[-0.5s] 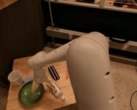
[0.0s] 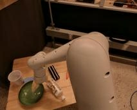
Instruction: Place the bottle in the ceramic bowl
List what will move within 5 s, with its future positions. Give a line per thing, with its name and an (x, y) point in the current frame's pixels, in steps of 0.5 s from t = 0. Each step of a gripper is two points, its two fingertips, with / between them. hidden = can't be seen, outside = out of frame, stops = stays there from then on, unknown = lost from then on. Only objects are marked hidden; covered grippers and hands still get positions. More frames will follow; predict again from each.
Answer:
plastic bottle with white cap: (55, 89) (55, 89) (55, 89) (55, 89) (55, 89) (55, 89) (55, 89) (55, 89) (54, 85) (46, 76) (36, 77)
green ceramic bowl: (31, 93) (31, 93) (31, 93) (31, 93) (31, 93) (30, 93) (29, 94) stops
robot's right gripper: (34, 91)/(50, 84) (34, 91)/(50, 84) (34, 91)/(50, 84) (35, 91)/(50, 83) (47, 90)/(61, 82) (46, 89)/(59, 81) (45, 90)/(58, 82) (50, 88)/(56, 85) (53, 82)/(54, 81) (46, 73)/(47, 73) (33, 73)/(33, 73)

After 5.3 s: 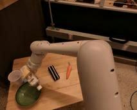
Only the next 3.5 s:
plastic bottle with white cap: (30, 77) (27, 81) (30, 85) (32, 88) stops
robot's right gripper: (29, 76)/(29, 75) (24, 79)/(25, 79) (28, 85)/(29, 85) (31, 86)/(32, 86) (31, 86)/(32, 86) (30, 86)/(31, 86) (27, 88)/(32, 84) (21, 91)/(35, 82)

